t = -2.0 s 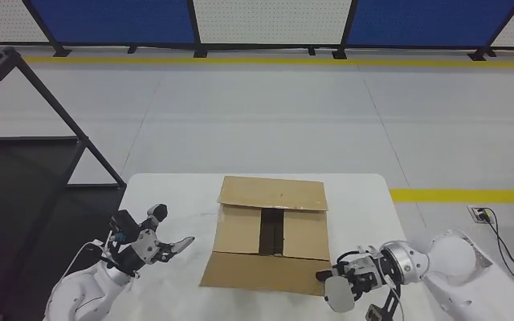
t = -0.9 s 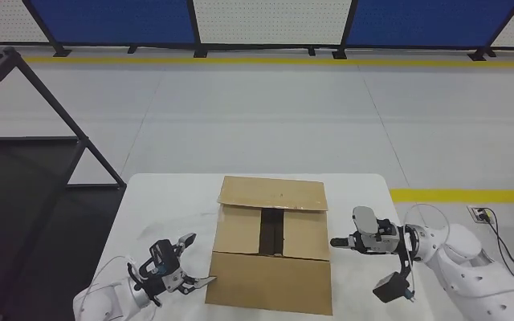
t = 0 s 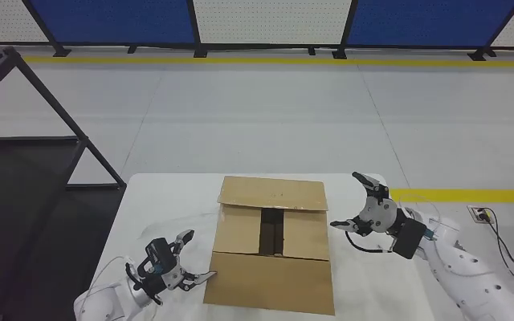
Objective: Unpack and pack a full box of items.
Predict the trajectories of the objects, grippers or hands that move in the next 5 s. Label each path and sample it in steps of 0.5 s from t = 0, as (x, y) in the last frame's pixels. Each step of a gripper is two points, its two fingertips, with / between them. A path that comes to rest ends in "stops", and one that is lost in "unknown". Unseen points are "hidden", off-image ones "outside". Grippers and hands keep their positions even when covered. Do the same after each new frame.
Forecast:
brown cardboard box: (271, 242) (271, 242) (271, 239) (271, 237) (271, 230) (271, 229) (271, 231) (271, 234) (270, 235) (270, 230) (269, 230)
robot's left gripper: (190, 228)/(217, 276) (190, 227)/(217, 274) (191, 227)/(218, 274) (189, 229)/(217, 275) (190, 229)/(217, 275) (190, 226)/(218, 270) (189, 227)/(218, 271) (190, 229)/(219, 272) (190, 230)/(219, 274) (181, 223)/(213, 266) (137, 210)/(175, 245)
robot's right gripper: (331, 229)/(358, 169) (309, 224)/(323, 174) (313, 212)/(333, 167) (310, 180)/(342, 140) (312, 167)/(343, 131) (311, 170)/(342, 136) (309, 170)/(339, 138) (306, 175)/(332, 141) (303, 179)/(325, 143) (305, 159)/(335, 125) (295, 167)/(323, 126)

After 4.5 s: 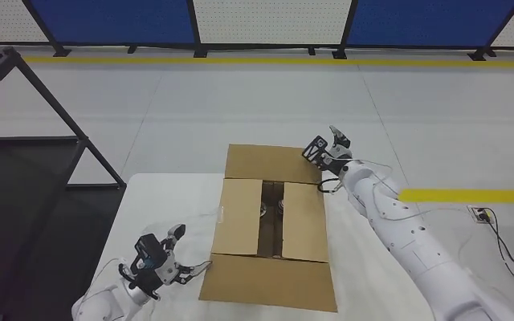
robot's left gripper: (181, 223)/(213, 266) (137, 210)/(175, 245) (115, 207)/(154, 237) (114, 209)/(150, 234) (110, 208)/(145, 230) (111, 209)/(145, 230) (115, 210)/(149, 232) (114, 210)/(148, 231) (111, 210)/(148, 228) (108, 210)/(145, 228) (112, 202)/(149, 224)
robot's right gripper: (305, 159)/(335, 125) (295, 167)/(323, 126) (291, 176)/(315, 131) (271, 205)/(267, 164) (269, 217)/(255, 181) (267, 228)/(247, 199) (254, 223)/(234, 196) (241, 211)/(224, 183) (224, 209)/(202, 182) (206, 211)/(180, 184) (196, 215)/(172, 186)

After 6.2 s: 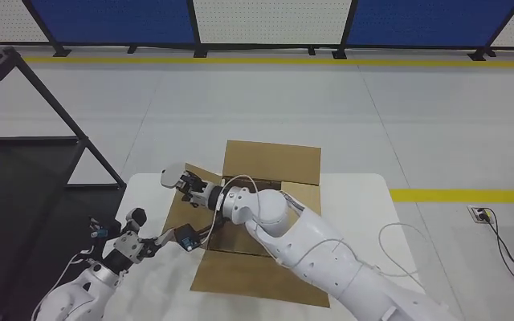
robot's left gripper: (139, 209)/(176, 231) (140, 213)/(177, 230) (152, 216)/(187, 233) (159, 221)/(192, 240) (157, 220)/(191, 240) (126, 206)/(164, 227) (126, 200)/(163, 233) (171, 185)/(195, 230) (246, 187)/(255, 240) (246, 189)/(255, 241) (264, 208)/(278, 222)
robot's right gripper: (184, 200)/(164, 170) (205, 193)/(202, 170) (229, 200)/(233, 180) (228, 199)/(232, 179) (226, 199)/(229, 179) (228, 198)/(231, 177) (240, 198)/(246, 177) (263, 201)/(274, 181) (325, 211)/(352, 191) (331, 212)/(358, 190) (359, 213)/(398, 194)

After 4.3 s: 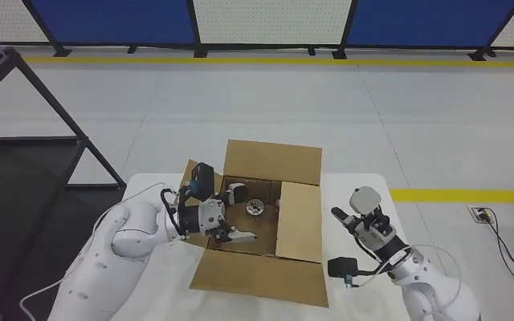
brown cardboard box: (259, 223) (259, 223) (259, 223) (261, 222) (266, 222) (269, 223) (270, 223) (273, 223) stops
robot's left gripper: (246, 187)/(255, 240) (261, 201)/(271, 236) (266, 215)/(281, 226) (273, 221)/(295, 225) (289, 214)/(309, 219) (307, 209)/(326, 218) (326, 212)/(347, 218) (347, 211)/(371, 209) (357, 219)/(384, 215) (353, 210)/(378, 204) (332, 167)/(346, 167)
robot's right gripper: (331, 212)/(358, 190) (342, 209)/(374, 188) (367, 216)/(408, 197) (369, 220)/(411, 200) (357, 235)/(393, 219) (343, 246)/(379, 235) (375, 261)/(432, 259) (375, 258)/(421, 246) (372, 255)/(413, 242) (368, 252)/(392, 230) (354, 238)/(369, 208)

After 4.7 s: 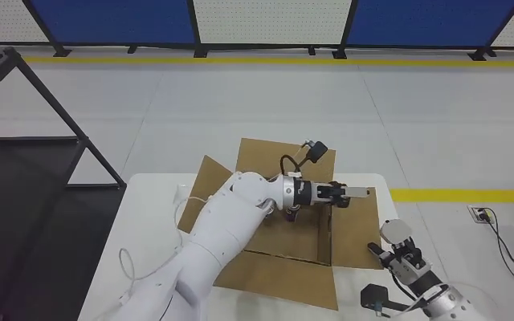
robot's left gripper: (347, 196)/(368, 192) (314, 154)/(320, 163) (254, 199)/(241, 240) (253, 204)/(240, 247) (189, 177)/(174, 212) (184, 177)/(171, 211) (162, 170)/(142, 200) (149, 170)/(126, 202) (136, 175)/(111, 207) (109, 170)/(77, 201) (98, 171)/(61, 197)
robot's right gripper: (368, 247)/(389, 221) (355, 234)/(371, 203) (365, 241)/(385, 209) (365, 242)/(384, 209) (355, 246)/(373, 210) (350, 248)/(371, 212) (347, 251)/(363, 213) (351, 225)/(382, 189) (345, 221)/(375, 183) (310, 219)/(340, 167) (290, 215)/(315, 158)

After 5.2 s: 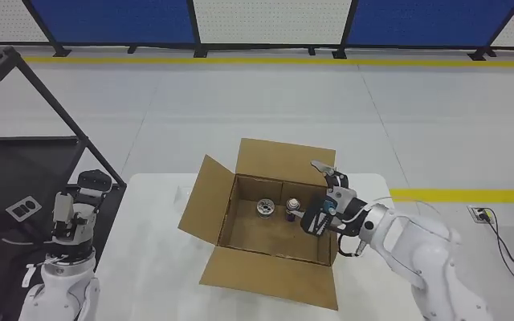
robot's right gripper: (290, 215)/(315, 158) (303, 219)/(328, 166) (330, 230)/(360, 181) (356, 240)/(392, 197) (357, 244)/(390, 205) (351, 246)/(382, 207) (350, 240)/(384, 202) (356, 229)/(404, 191) (350, 219)/(404, 172) (312, 217)/(351, 164) (305, 223)/(342, 168)

